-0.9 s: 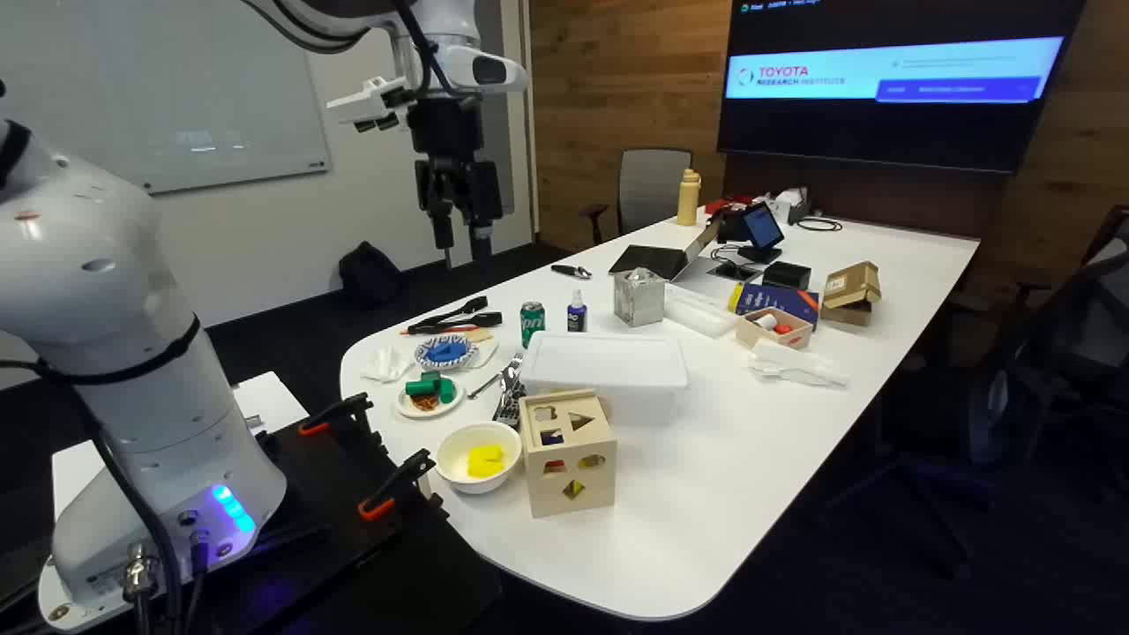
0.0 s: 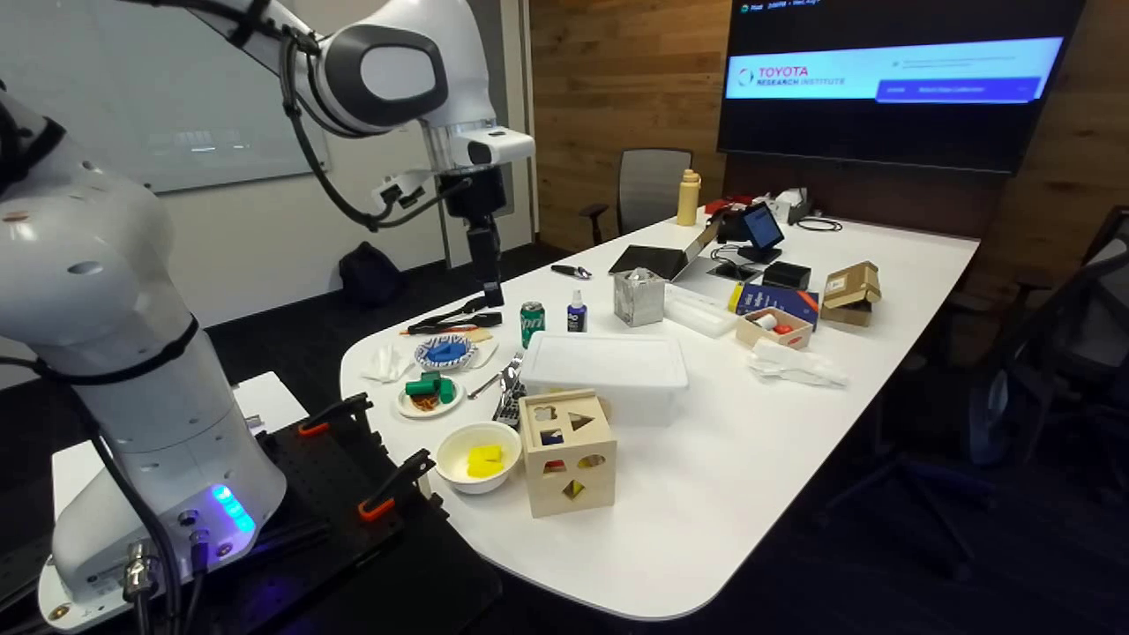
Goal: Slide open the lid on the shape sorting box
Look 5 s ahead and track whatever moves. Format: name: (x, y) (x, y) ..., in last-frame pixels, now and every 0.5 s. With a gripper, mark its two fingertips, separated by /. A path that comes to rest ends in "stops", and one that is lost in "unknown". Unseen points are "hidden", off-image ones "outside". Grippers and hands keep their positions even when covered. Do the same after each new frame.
gripper: (499, 304)/(497, 282) (519, 341)/(531, 313) (527, 381)/(545, 347) (530, 412)/(550, 373) (535, 419)/(554, 378) (544, 411)/(564, 371) (550, 420)/(572, 380) (554, 428)/(577, 388) (560, 428)/(583, 389) (570, 427)/(592, 388) (571, 431)/(593, 392)

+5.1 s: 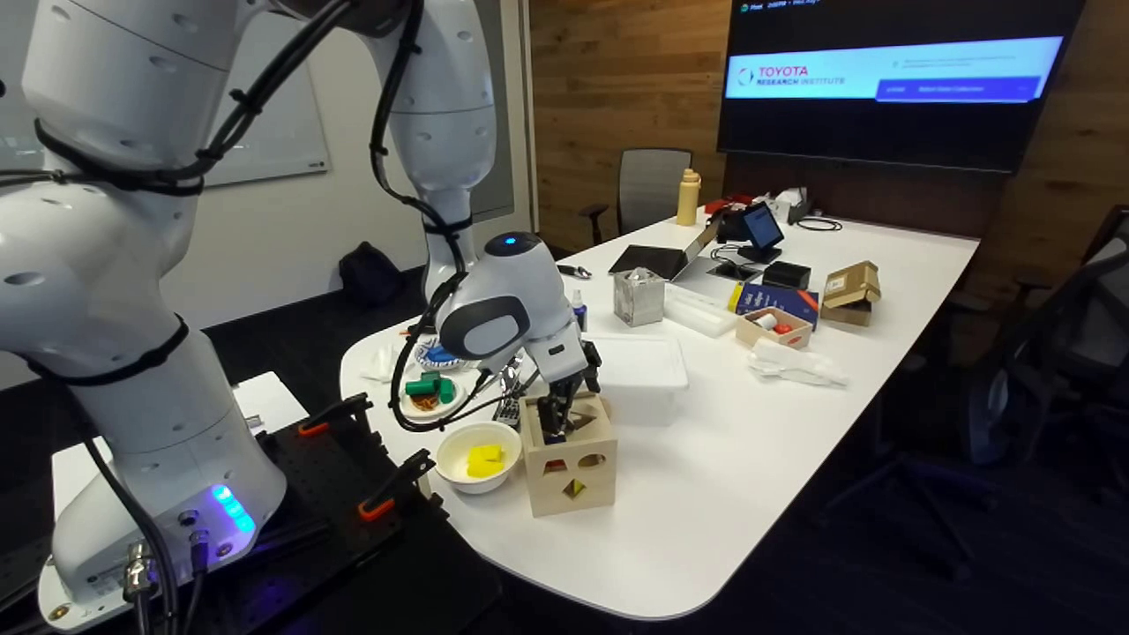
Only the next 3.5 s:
wooden shape sorting box: (568, 453) (575, 452) (577, 452) (580, 449) (584, 447) stops
wooden lid with shape cutouts: (568, 422) (579, 420) (591, 418) (596, 415) (601, 412) (605, 409) stops
gripper: (572, 432)/(594, 392) (583, 433)/(603, 393) (598, 427)/(616, 387) (603, 428)/(619, 389) (613, 416)/(628, 377) (621, 411)/(635, 373) (628, 412)/(641, 374) (635, 405)/(647, 367)

